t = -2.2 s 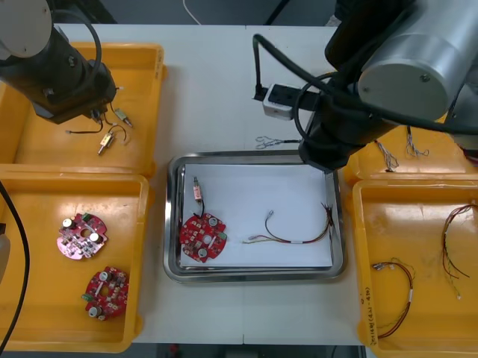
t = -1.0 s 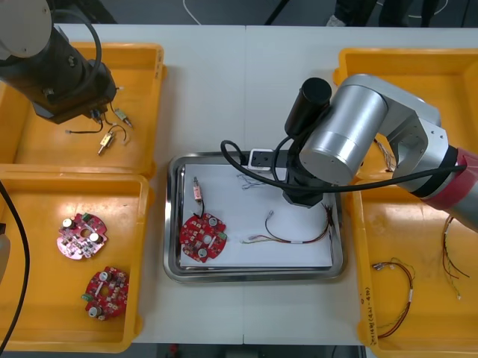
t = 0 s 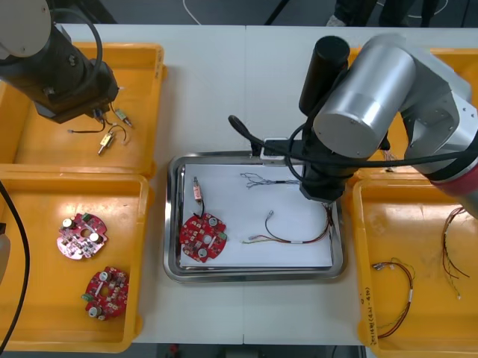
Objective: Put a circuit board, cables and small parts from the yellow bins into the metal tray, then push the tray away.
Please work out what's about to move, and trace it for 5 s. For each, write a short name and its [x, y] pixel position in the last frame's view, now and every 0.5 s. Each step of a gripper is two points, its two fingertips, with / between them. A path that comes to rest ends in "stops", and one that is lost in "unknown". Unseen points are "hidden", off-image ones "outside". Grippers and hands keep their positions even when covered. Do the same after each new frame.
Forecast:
small blue solenoid with black lead: [96, 115] [133, 129] [170, 146] [195, 167] [209, 182] [214, 190] stops
robot's left gripper: [104, 110]/[96, 114] [135, 118]/[127, 121] [183, 143]/[175, 145] [211, 162]/[203, 163] [219, 177]/[211, 178] [226, 182]/[204, 183] [230, 177]/[205, 177] [195, 148]/[169, 152] [140, 141]/[114, 146] [80, 154]/[53, 161] [39, 172]/[10, 178]
robot's right gripper: [311, 194]/[315, 171] [319, 164]/[334, 143] [365, 165]/[387, 152] [419, 177]/[446, 170] [455, 191]/outside [471, 206]/outside [475, 208]/outside [472, 207]/outside [427, 210]/[455, 207] [378, 198]/[403, 188] [316, 222]/[336, 203]

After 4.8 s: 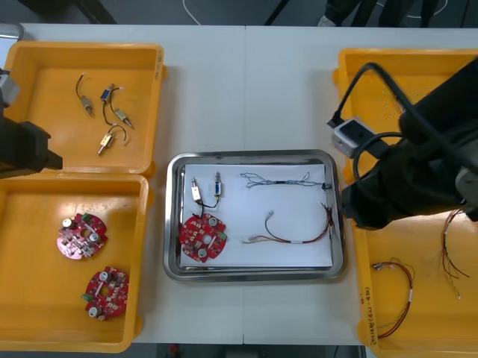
gray wire bundle: [285, 181] [285, 181] [285, 181] [285, 181] [285, 181] [285, 181] [285, 181] [285, 181] [284, 180] [283, 176] [281, 169]
small blue solenoid with black lead: [215, 189] [215, 189] [215, 189] [215, 189] [215, 189] [215, 189] [215, 189] [215, 189] [215, 188] [214, 184] [212, 178]
metal tray lined with white paper: [255, 216] [255, 216] [255, 216] [255, 216] [255, 216] [255, 216] [255, 216] [255, 216] [254, 215] [253, 210] [251, 203]
round red circuit board: [202, 237] [202, 237] [202, 237] [202, 237] [202, 237] [202, 237] [202, 237] [202, 237] [202, 236] [201, 232] [200, 225]
red, black and yellow cable: [291, 227] [291, 227] hidden hidden [291, 227] [291, 227] [291, 227] [291, 227] [291, 226] [290, 221] [288, 213]
small silver solenoid with black lead: [196, 195] [196, 195] [196, 195] [196, 195] [196, 195] [196, 195] [196, 195] [196, 195] [196, 195] [196, 191] [194, 185]
robot's left gripper: [58, 166]/[30, 172] [28, 179]/outside [19, 178]/outside stops
robot's right gripper: [342, 211]/[364, 195] [294, 235]/[307, 210] [274, 260]/[278, 232] [256, 270]/[257, 242] [256, 284]/[256, 257] [255, 283]/[254, 257] [257, 282]/[256, 256] [259, 283]/[257, 257] [256, 285]/[255, 259] [255, 276]/[255, 268] [253, 266]/[253, 258]

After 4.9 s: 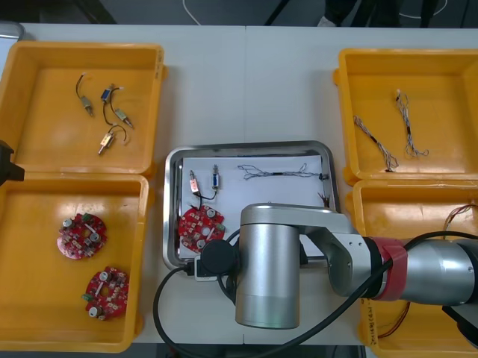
gray wire bundle: [282, 172] [276, 154] [276, 140] [282, 129] [278, 124] [276, 114] [274, 101] [271, 87] [269, 74] [268, 64] [269, 55]
small blue solenoid with black lead: [213, 181] [208, 164] [211, 150] [217, 136] [214, 130] [212, 119] [211, 104] [210, 89] [209, 76] [209, 67] [210, 58]
metal tray lined with white paper: [252, 207] [246, 187] [249, 172] [253, 157] [249, 153] [247, 141] [244, 126] [242, 111] [240, 95] [241, 85] [242, 76]
round red circuit board: [201, 229] [197, 210] [201, 194] [205, 178] [201, 172] [198, 160] [196, 143] [194, 127] [194, 112] [195, 103] [196, 93]
red, black and yellow cable: [289, 217] [284, 197] [286, 181] [289, 168] [284, 164] [281, 153] [278, 138] [274, 124] [272, 109] [272, 99] hidden
small silver solenoid with black lead: [195, 188] [190, 171] [193, 156] [199, 141] [197, 135] [195, 123] [193, 109] [193, 92] [192, 79] [192, 70] [193, 61]
robot's right gripper: [254, 270]/[254, 262] [251, 247]/[250, 239] [254, 229]/[253, 222] [257, 214]/[256, 208] [250, 210]/[250, 203] [246, 198]/[246, 192] [242, 179]/[243, 173] [237, 163]/[238, 157] [236, 146]/[236, 141] [237, 134]/[237, 128] [237, 123]/[237, 118]

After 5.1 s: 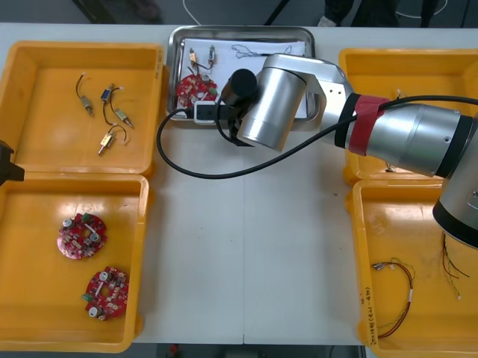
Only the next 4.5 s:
robot's right gripper: [237, 122]/[238, 117] [239, 127]/[240, 108] [241, 133]/[244, 111] [262, 144]/[273, 124] [315, 136]/[337, 122] [388, 145]/[414, 140] [442, 179]/[469, 178] [462, 195]/outside [473, 201]/outside [475, 201]/outside

